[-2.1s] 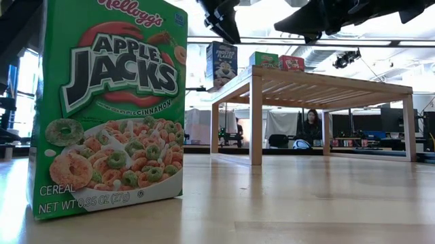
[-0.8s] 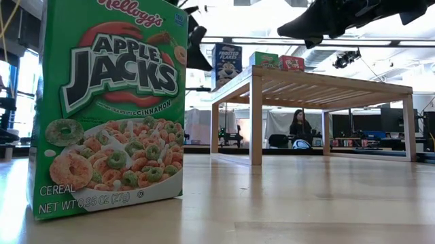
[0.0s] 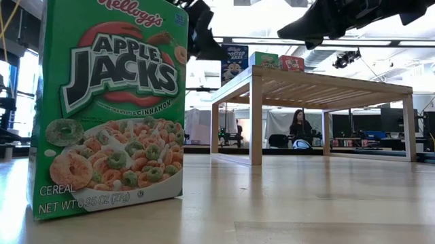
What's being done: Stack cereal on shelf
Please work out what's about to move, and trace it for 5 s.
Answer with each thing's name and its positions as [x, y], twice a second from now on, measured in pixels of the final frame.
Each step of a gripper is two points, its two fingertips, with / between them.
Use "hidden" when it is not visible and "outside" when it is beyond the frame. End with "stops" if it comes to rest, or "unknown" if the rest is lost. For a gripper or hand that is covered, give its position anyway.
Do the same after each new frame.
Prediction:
robot's left gripper: [232, 48]/[232, 48] [246, 62]/[246, 62] [242, 63]/[242, 63] [244, 47]/[244, 47] [207, 65]/[207, 65] [215, 71]/[215, 71] [218, 67]/[218, 67] [227, 66]/[227, 66] [220, 61]/[220, 61] [204, 50]/[204, 50] [161, 63]/[163, 63]

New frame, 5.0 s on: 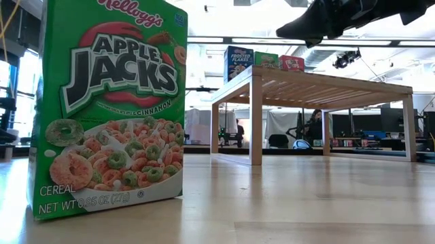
robot's left gripper: [161, 63]/[163, 63] [123, 74]/[128, 72] [115, 80]/[121, 78] [117, 85]/[121, 83] [108, 87]/[114, 86] [98, 87]/[109, 87] [92, 101]/[101, 103] [93, 99]/[98, 99] [123, 52]/[125, 51] [160, 4]/outside [195, 28]/[195, 23]
robot's right gripper: [276, 33]/[276, 33] [275, 36]/[275, 36] [275, 36]/[275, 36] [275, 36]/[275, 36] [276, 34]/[276, 34] [277, 33]/[277, 33] [277, 33]/[277, 33] [277, 33]/[277, 33] [275, 26]/[275, 26] outside outside

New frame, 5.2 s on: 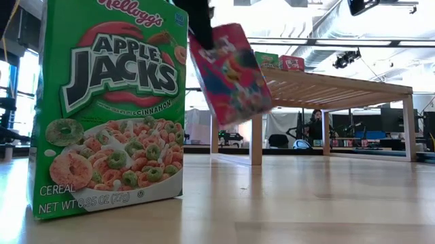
red Froot Loops cereal box: [230, 74] [238, 111] [236, 122] [235, 122] [235, 122] [235, 122] [235, 122] [233, 92] [245, 70] [268, 68] [291, 66]
robot's left gripper: [211, 41]/[211, 36] [221, 71]/[222, 67] [221, 52]/[222, 41] [200, 5]/outside outside [174, 10]/[174, 8] [173, 12]/[173, 11] [173, 12]/[173, 11] [173, 14]/[173, 12] [171, 31]/[171, 31] [171, 36]/[171, 36]
robot's right gripper: outside outside outside outside/[302, 11] [259, 12]/[256, 33] [234, 61]/[236, 72] [235, 85]/[237, 93] [241, 80]/[240, 86] outside [295, 11]/[290, 14] [305, 47]/[302, 48]

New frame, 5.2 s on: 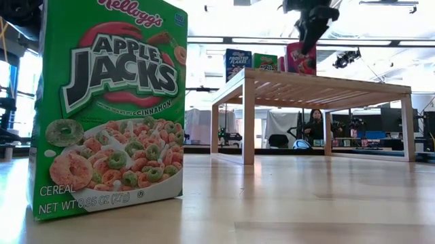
robot's left gripper: [171, 36]/[171, 36] [171, 36]/[171, 36] [171, 36]/[171, 36] [171, 37]/[171, 37] [171, 37]/[171, 37] [170, 38]/[170, 38] [171, 39]/[171, 39] [170, 43]/[170, 42] [166, 46]/[167, 39] [171, 39]/[171, 36] [180, 40]/[180, 39]
robot's right gripper: [304, 54]/[302, 54] [305, 56]/[302, 55] [301, 41]/[300, 39] [326, 55]/[328, 54] [317, 70]/[318, 70] [319, 62]/[319, 61] [308, 37]/[308, 37] [285, 33]/[285, 33] [285, 24]/[285, 24] outside/[245, 3] outside

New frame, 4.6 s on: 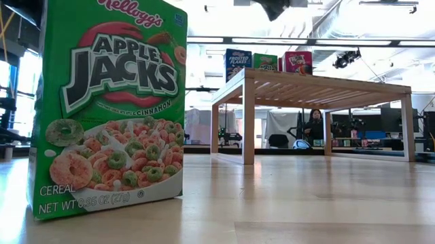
green Apple Jacks cereal box: [109, 103] [109, 103] [109, 103] [109, 103] [109, 100] [124, 33] [209, 7] [271, 9] [271, 31] [271, 54] [271, 67]
robot's left gripper: [172, 43]/[172, 41] [180, 39]/[181, 38] [180, 40]/[180, 38] [180, 39]/[180, 38] [180, 39]/[180, 37] [180, 38]/[180, 37] [182, 36]/[182, 35] [182, 41]/[182, 40] [184, 35]/[184, 34] stops
robot's right gripper: outside outside outside/[151, 23] [151, 12]/[142, 45] [148, 22]/[137, 53] outside/[145, 11] outside outside [276, 43]/[274, 46] [272, 52]/[271, 55] [267, 36]/[267, 39]

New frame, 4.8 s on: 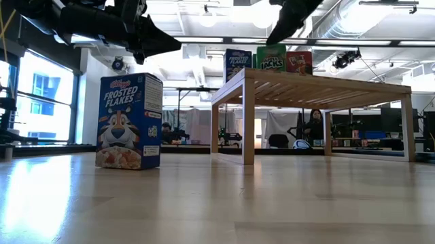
robot's right gripper: [268, 42]/[268, 45] [272, 18]/[273, 21] [285, 33]/[285, 33] [275, 61]/[275, 61] [281, 71]/[281, 71] [281, 70]/[281, 70] [276, 48]/[276, 48] [278, 24]/[278, 24] outside/[332, 9] outside outside

